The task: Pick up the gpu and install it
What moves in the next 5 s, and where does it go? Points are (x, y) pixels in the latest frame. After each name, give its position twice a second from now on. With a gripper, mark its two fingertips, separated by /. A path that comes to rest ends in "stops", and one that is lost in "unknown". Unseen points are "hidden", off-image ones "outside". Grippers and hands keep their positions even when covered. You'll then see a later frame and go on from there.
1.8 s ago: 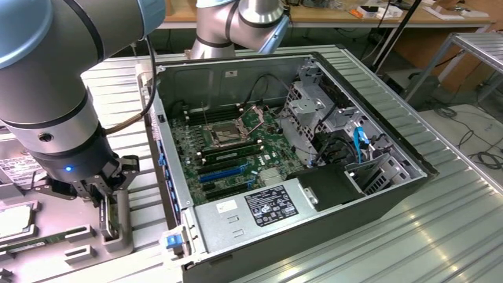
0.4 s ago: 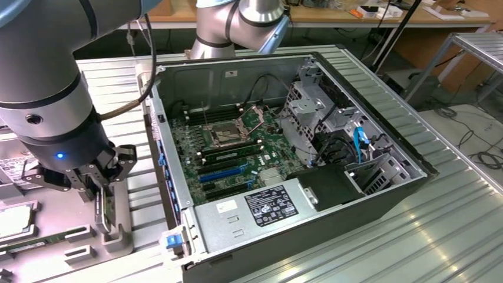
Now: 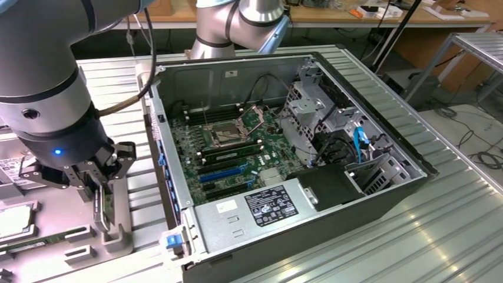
graphics card: (103, 201) (102, 200) (102, 200) (102, 200) (101, 198) (100, 196) (99, 194) stops
gripper: (107, 189)/(95, 191) (106, 187)/(94, 189) (106, 187)/(94, 189) (106, 187)/(94, 189) (106, 186)/(93, 188) (105, 184)/(93, 187) (104, 182)/(91, 184) stops

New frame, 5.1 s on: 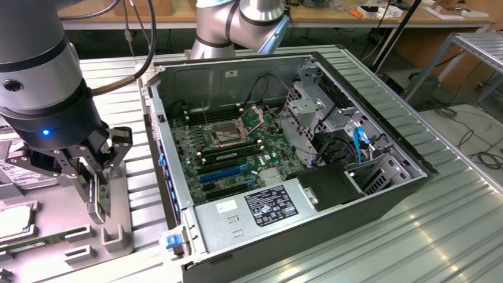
graphics card: (97, 191) (97, 190) (97, 190) (96, 187) (95, 184) (92, 179) (90, 174) (88, 170) (87, 167) (85, 164) (84, 162)
gripper: (102, 179)/(90, 181) (102, 178)/(89, 180) (101, 177)/(88, 180) (100, 175)/(87, 177) (99, 172)/(86, 175) (97, 169)/(84, 171) (95, 164)/(81, 167) (92, 158)/(78, 160) (91, 155)/(76, 157) (89, 151)/(74, 154) (88, 148)/(73, 150)

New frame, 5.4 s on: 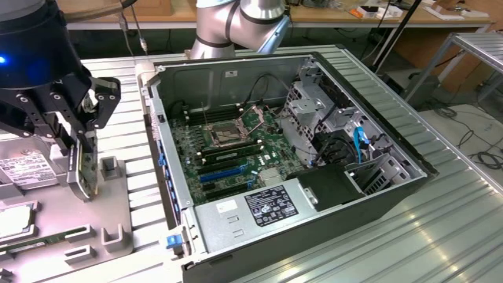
graphics card: (83, 160) (80, 155) (78, 151) (76, 146) (74, 142) (73, 138) (71, 133) stops
gripper: (87, 146)/(71, 148) (85, 141)/(69, 143) (83, 138)/(67, 140) (81, 134)/(65, 136) (79, 130)/(63, 132) (77, 126)/(60, 128) (75, 121)/(58, 123) (73, 117)/(56, 119) stops

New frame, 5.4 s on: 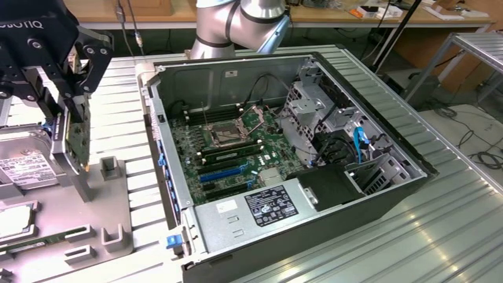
graphics card: (72, 129) (75, 128) (76, 128) (78, 128) (80, 127) (81, 127) (83, 127) (84, 127) (86, 126) stops
gripper: (77, 116)/(59, 118) (79, 116)/(61, 118) (80, 116)/(63, 117) (83, 115)/(65, 117) (85, 115)/(67, 117) (86, 115)/(69, 117) (88, 115)/(70, 116) (89, 114)/(72, 116) (90, 114)/(73, 116) (92, 114)/(74, 116) (94, 114)/(77, 115)

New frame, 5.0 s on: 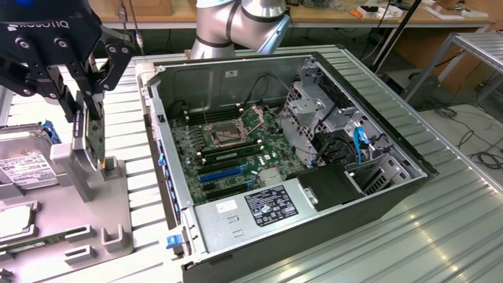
graphics card: (90, 126) (92, 126) (95, 125) (98, 125) (101, 124) (105, 124) (107, 123) (109, 123) (112, 123) (115, 122) (118, 122)
gripper: (94, 114)/(77, 115) (97, 113)/(80, 115) (100, 113)/(83, 115) (102, 113)/(86, 114) (105, 112)/(89, 114) (109, 112)/(92, 113) (111, 111)/(95, 113) (114, 111)/(98, 113) (117, 111)/(101, 112) (119, 110)/(103, 112) (122, 110)/(107, 111)

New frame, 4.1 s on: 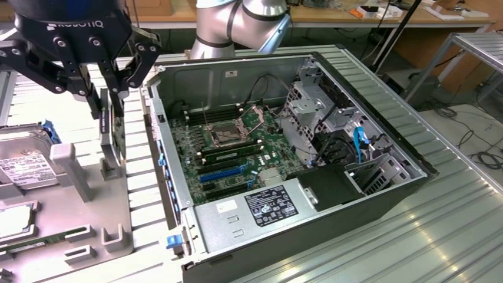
graphics card: (113, 123) (116, 122) (119, 122) (122, 121) (125, 120) (129, 120) (135, 119) (140, 119) (145, 118) (149, 117) (152, 117)
gripper: (117, 111)/(101, 112) (120, 110)/(104, 112) (123, 110)/(107, 111) (126, 109)/(110, 111) (130, 109)/(115, 110) (134, 108)/(118, 110) (139, 108)/(123, 109) (144, 107)/(129, 108) (149, 106)/(134, 108) (153, 106)/(138, 107) (157, 105)/(142, 107)

